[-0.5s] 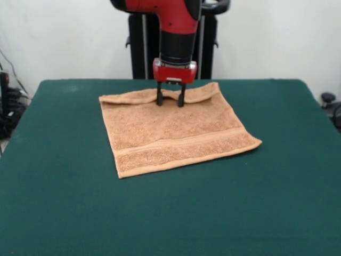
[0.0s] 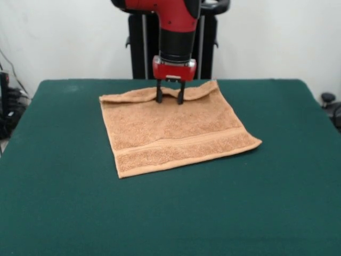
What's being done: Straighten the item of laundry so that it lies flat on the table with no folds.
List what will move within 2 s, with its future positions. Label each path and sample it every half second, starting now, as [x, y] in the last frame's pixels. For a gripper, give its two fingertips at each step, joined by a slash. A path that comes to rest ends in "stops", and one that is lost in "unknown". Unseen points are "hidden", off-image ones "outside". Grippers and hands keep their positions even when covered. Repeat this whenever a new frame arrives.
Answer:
gripper: [180, 104]/[164, 103] [179, 94]/[164, 92] [180, 88]/[166, 87] [180, 85]/[166, 83] [167, 72]/[152, 71]

